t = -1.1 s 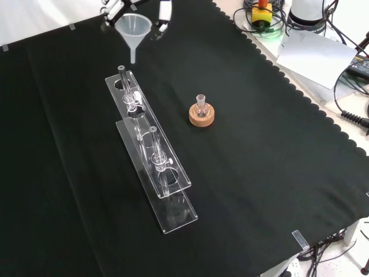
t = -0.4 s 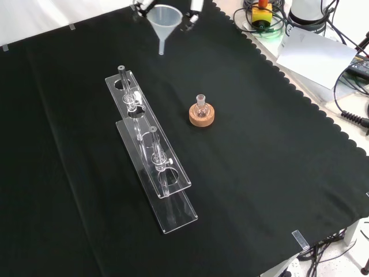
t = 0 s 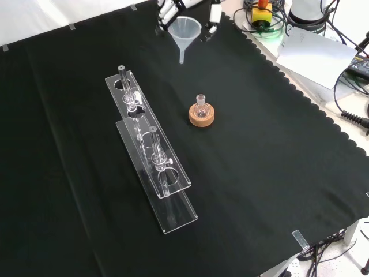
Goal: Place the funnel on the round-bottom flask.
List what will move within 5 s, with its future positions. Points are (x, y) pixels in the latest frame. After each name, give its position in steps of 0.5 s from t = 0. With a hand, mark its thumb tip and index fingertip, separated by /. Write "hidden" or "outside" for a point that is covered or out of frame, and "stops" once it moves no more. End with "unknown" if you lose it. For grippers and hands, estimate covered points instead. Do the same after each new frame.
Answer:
translucent plastic funnel: (184, 35) (191, 48) (198, 59) (200, 64) (202, 69) (201, 72) (201, 73) (201, 76) (201, 78) (201, 80) (201, 81)
white five-fingered robot hand: (203, 40)/(159, 33) (209, 53)/(167, 48) (215, 63)/(175, 61) (217, 69)/(178, 67) (219, 74)/(180, 73) (217, 77)/(179, 76) (218, 77)/(179, 77) (218, 80)/(179, 80) (218, 82)/(179, 82) (218, 84)/(179, 84) (218, 85)/(179, 86)

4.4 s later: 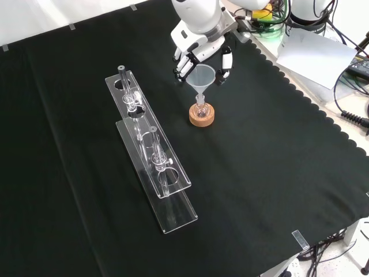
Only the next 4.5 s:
white five-fingered robot hand: (218, 84)/(179, 84) (218, 85)/(179, 85) (217, 86)/(179, 87) (218, 88)/(180, 89) (217, 86)/(178, 89) (217, 87)/(177, 91) (217, 88)/(177, 92) (218, 87)/(178, 92) (219, 87)/(178, 90) (222, 85)/(179, 87)

